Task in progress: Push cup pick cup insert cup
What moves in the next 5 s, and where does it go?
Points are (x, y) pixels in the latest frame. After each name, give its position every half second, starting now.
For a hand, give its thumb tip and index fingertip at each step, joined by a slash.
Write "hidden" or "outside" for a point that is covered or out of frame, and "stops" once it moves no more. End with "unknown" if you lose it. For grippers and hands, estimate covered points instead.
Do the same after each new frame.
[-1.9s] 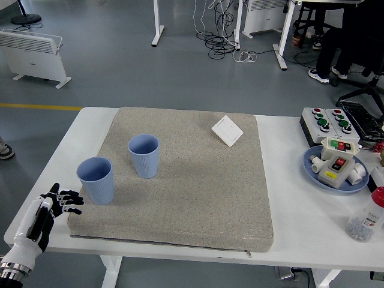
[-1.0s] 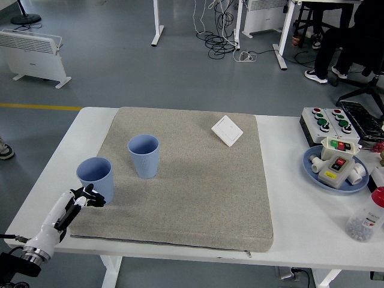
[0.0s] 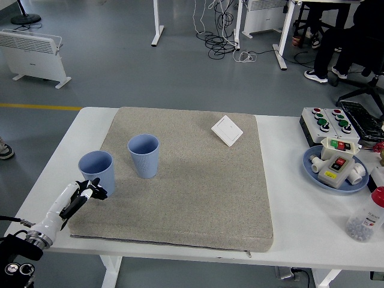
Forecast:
blue ribbed cup: (97, 173) (100, 168) (103, 164) (105, 160) (109, 156) (113, 151) stops
white and black robot hand: (98, 178)/(107, 193) (103, 173)/(110, 187) (109, 169)/(115, 182) (109, 163)/(114, 177) (113, 159)/(117, 172) (119, 154)/(123, 167) (117, 146)/(121, 159) (116, 119)/(117, 128) (140, 119)/(135, 102) (157, 157)/(158, 119) (152, 162)/(163, 126)

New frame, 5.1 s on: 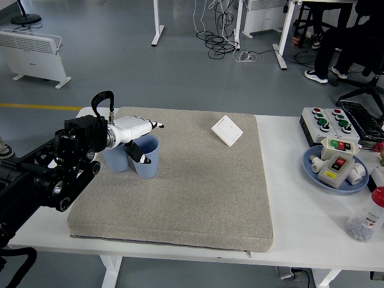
blue ribbed cup: (144, 155) (146, 155) (149, 155) (147, 144) (132, 114) (109, 109) (105, 120) (110, 126) (112, 132) (113, 141) (113, 145)
white and black robot hand: (151, 162)/(164, 127) (152, 162)/(164, 137) (154, 161)/(166, 138) (153, 151)/(165, 127) (139, 120)/(149, 93) (116, 113)/(123, 87) (112, 123)/(118, 98) (117, 129)/(125, 104) (119, 128)/(122, 103) (115, 103)/(103, 74) (71, 80)/(73, 74)

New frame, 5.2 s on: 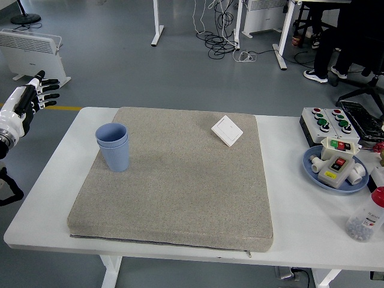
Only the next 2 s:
white and black robot hand: (43, 71)/(58, 81) (23, 116)/(44, 116) (26, 141)/(46, 139) (34, 151)/(53, 148) (36, 151)/(55, 148)

